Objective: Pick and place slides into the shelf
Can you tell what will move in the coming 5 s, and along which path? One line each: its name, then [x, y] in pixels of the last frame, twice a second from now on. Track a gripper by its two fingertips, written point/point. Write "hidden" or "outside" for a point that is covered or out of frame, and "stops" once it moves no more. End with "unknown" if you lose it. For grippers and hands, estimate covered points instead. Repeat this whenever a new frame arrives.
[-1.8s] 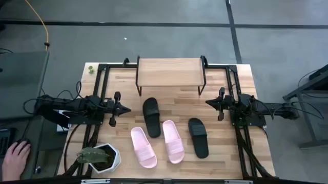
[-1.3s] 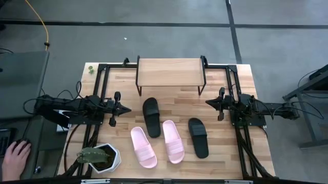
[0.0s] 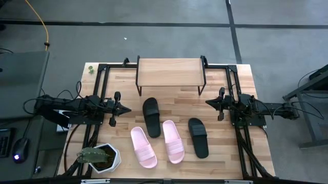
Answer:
robot's left gripper: [131, 111]/[131, 111] [131, 111]/[131, 111] [131, 111]/[131, 111] [131, 111]/[131, 111] [131, 111]/[131, 111] [131, 111]/[131, 111] [131, 108]/[131, 108] [131, 107]/[131, 107] [123, 96]/[123, 96] [109, 84]/[109, 84] [118, 78]/[118, 78]
robot's right gripper: [205, 102]/[205, 102] [205, 102]/[205, 102] [205, 102]/[205, 102] [205, 102]/[205, 102] [205, 102]/[205, 102] [205, 102]/[205, 102] [205, 101]/[205, 101] [206, 101]/[206, 101] [215, 95]/[215, 95] [235, 84]/[235, 84] [225, 77]/[225, 77]

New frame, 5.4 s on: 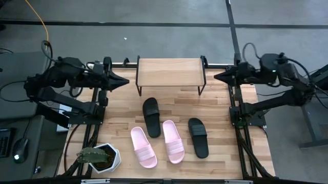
robot's left gripper: [130, 82]/[130, 82] [123, 78]/[123, 78] [121, 74]/[121, 74] stops
robot's right gripper: [212, 78]/[212, 78] [210, 81]/[210, 81] [204, 98]/[204, 98] [201, 116]/[201, 116] [203, 125]/[203, 125] [202, 131]/[202, 131] [200, 134]/[200, 134] [201, 139]/[201, 139] [204, 135]/[204, 135] [204, 137]/[205, 135] [203, 139]/[204, 135]

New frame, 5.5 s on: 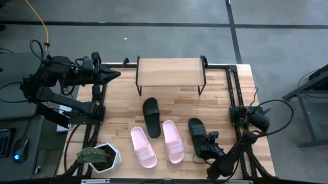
black slide sandal: [198, 138] [198, 138] [198, 138] [199, 137] [199, 132] [199, 126] [199, 118] [200, 108] [202, 98] [203, 86] [198, 80]
robot's right gripper: [201, 137]/[202, 133] [200, 134]/[200, 131] [199, 134]/[200, 130] [200, 131]/[200, 131] [201, 125]/[201, 125] [201, 120]/[201, 120] [201, 112]/[201, 112] [202, 101]/[202, 101] [205, 90]/[205, 90] [205, 80]/[205, 80] [199, 72]/[199, 72]

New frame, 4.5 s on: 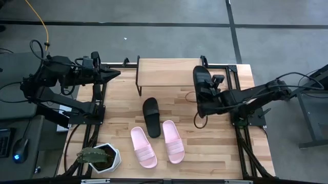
black slide sandal: [203, 86] [198, 80] [195, 74] [194, 72] [193, 72] [194, 70] [194, 69] [195, 71] stops
robot's right gripper: [205, 80]/[205, 80] [199, 72]/[199, 72] [197, 65]/[197, 65] [195, 65]/[195, 65] [195, 63]/[195, 63] [196, 62]/[196, 62] [197, 62]/[197, 62] [197, 63]/[197, 63] [196, 65]/[196, 65] [194, 67]/[194, 67] [195, 68]/[195, 68]

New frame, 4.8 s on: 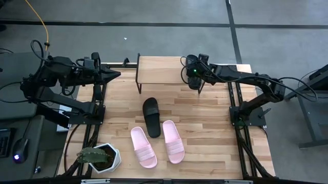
robot's left gripper: [121, 74]/[121, 74] [122, 74]/[122, 74] [122, 75]/[122, 75] [122, 75]/[122, 75] [122, 75]/[122, 75] [122, 75]/[122, 75] [121, 74]/[121, 74] [123, 77]/[123, 77] [132, 85]/[132, 85] [136, 89]/[136, 89] [140, 99]/[140, 99]
robot's right gripper: [194, 67]/[194, 67] [195, 69]/[195, 67] [196, 69]/[197, 66] [198, 71]/[198, 68] [198, 72]/[199, 68] [196, 76]/[197, 72] [191, 86]/[191, 83] [188, 95]/[189, 91] [187, 98]/[188, 94] [186, 99]/[186, 96] [183, 102]/[184, 98]

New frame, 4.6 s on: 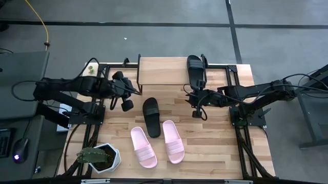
robot's left gripper: [137, 91]/[137, 91] [140, 102]/[140, 102] [146, 116]/[146, 116] [148, 118]/[148, 118] [149, 116]/[150, 121] [151, 116]/[151, 121] [155, 114]/[155, 120] [155, 114]/[155, 120] [155, 114]/[155, 119] [154, 113]/[154, 118] [153, 113]/[153, 118]

